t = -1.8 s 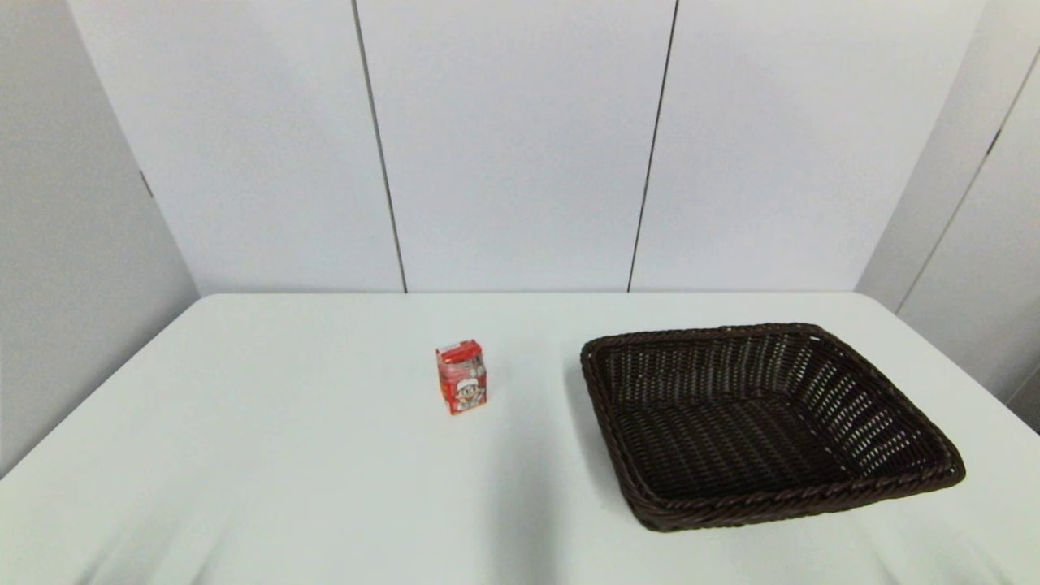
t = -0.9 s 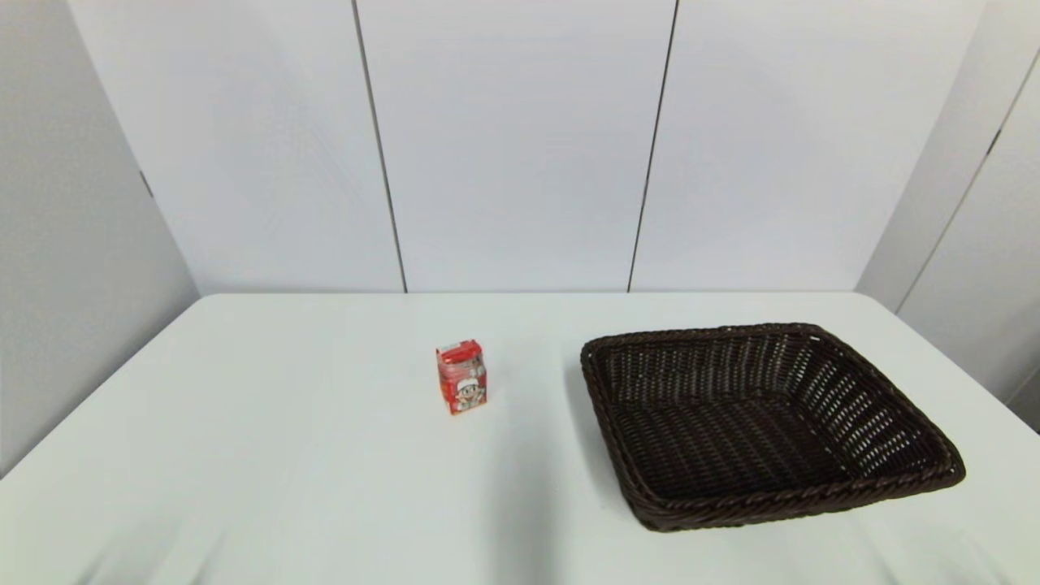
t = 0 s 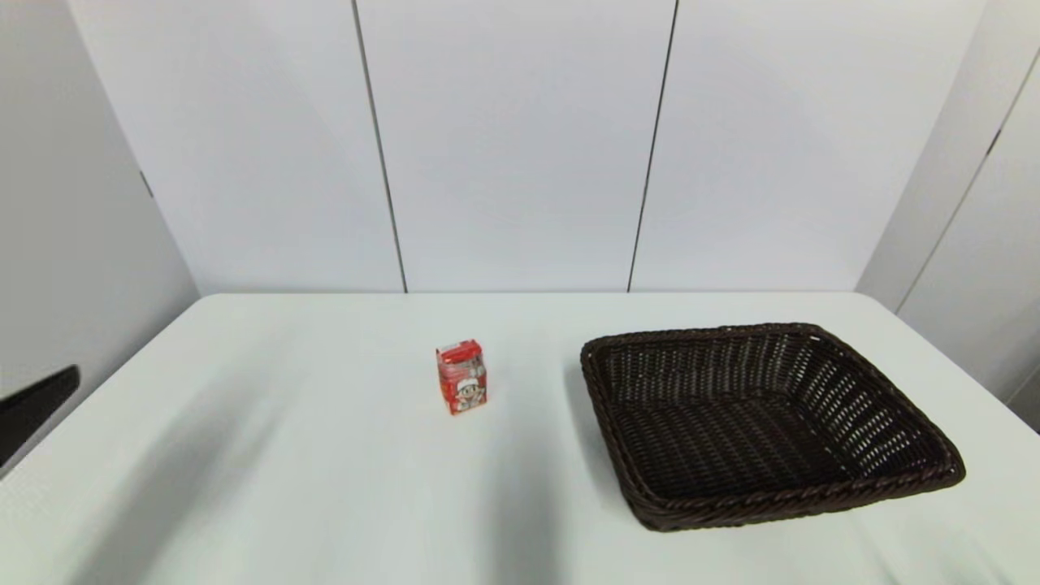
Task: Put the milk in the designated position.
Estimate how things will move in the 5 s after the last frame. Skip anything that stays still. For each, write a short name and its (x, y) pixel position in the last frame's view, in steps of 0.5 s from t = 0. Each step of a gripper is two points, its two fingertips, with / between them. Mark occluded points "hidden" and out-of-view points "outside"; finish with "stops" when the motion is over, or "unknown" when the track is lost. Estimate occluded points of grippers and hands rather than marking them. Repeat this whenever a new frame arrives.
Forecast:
small red milk carton: (461, 377) (461, 377) (461, 377) (461, 377) (461, 377) (461, 373) (460, 366) (491, 257) (570, 231) (626, 275) (623, 302)
robot's left gripper: outside/(88, 373) (321, 223)/(378, 273) (436, 291)/(458, 350) (446, 331)/(465, 385) (457, 334)/(475, 383) (471, 360)/(479, 385) (474, 362)/(478, 373) (497, 254)/(505, 263) (582, 219)/(592, 228) (637, 270)/(647, 281) (632, 300)/(641, 310)

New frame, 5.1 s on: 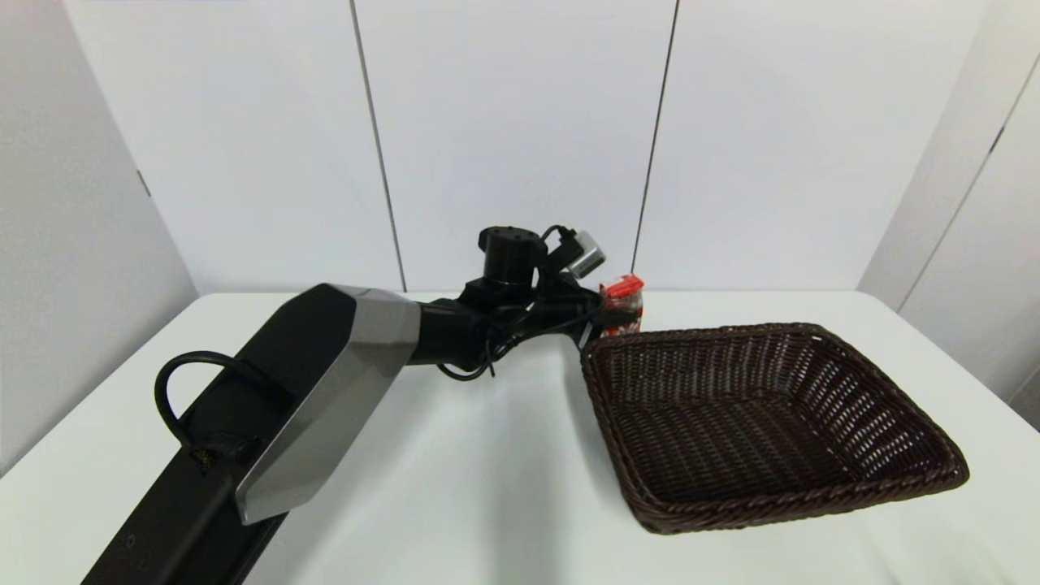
robot's left gripper: (628, 302)/(637, 312) (620, 310)/(628, 320) (613, 302)/(637, 333) (606, 293)/(637, 332) (582, 261)/(616, 300) (521, 210)/(563, 245) (347, 242)/(405, 282) (119, 381)/(210, 433) (13, 524)/(129, 576) outside outside

